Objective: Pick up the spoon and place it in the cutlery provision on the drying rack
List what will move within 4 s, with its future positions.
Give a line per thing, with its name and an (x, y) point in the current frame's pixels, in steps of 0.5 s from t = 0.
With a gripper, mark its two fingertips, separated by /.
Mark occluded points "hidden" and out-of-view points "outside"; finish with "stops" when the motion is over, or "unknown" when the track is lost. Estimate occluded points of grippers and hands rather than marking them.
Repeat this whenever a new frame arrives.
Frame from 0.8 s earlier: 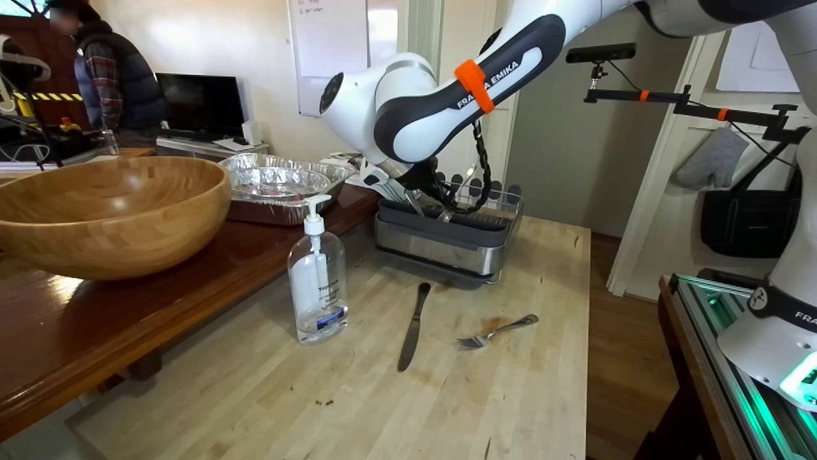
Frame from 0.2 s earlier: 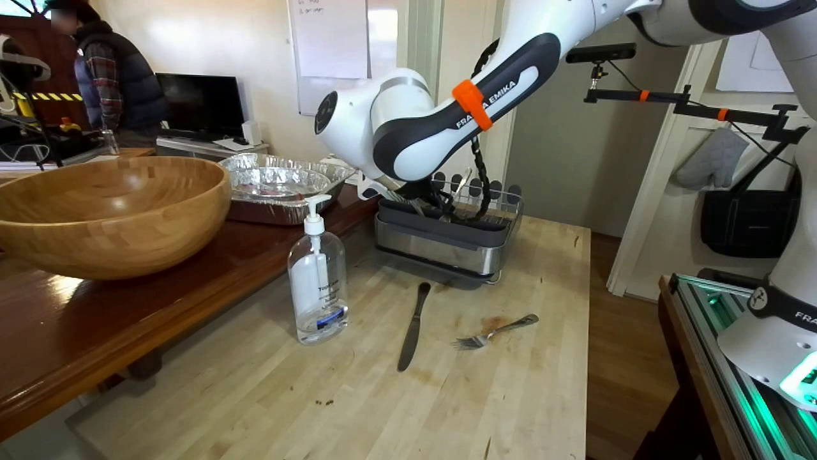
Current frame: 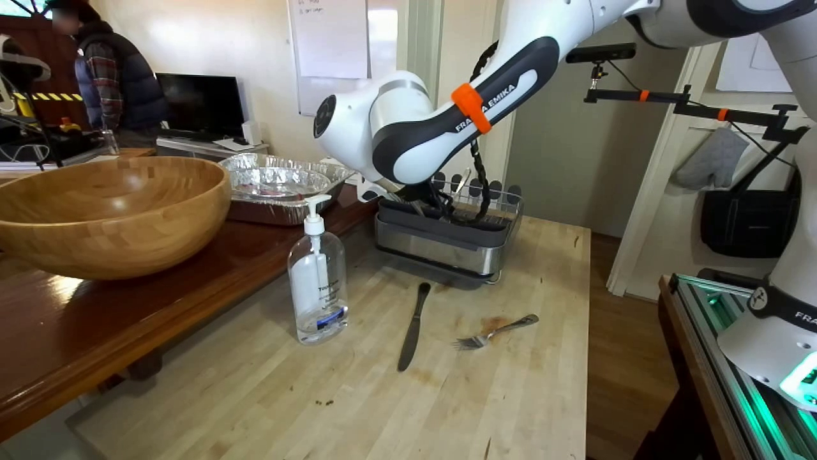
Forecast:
gripper: (448, 208)/(451, 209) (445, 209)/(452, 213) (431, 204)/(454, 214) (421, 193)/(448, 207) (417, 177)/(444, 194) (426, 173)/(447, 194) (427, 182)/(442, 209) (457, 199)/(467, 227) (491, 203)/(496, 229)

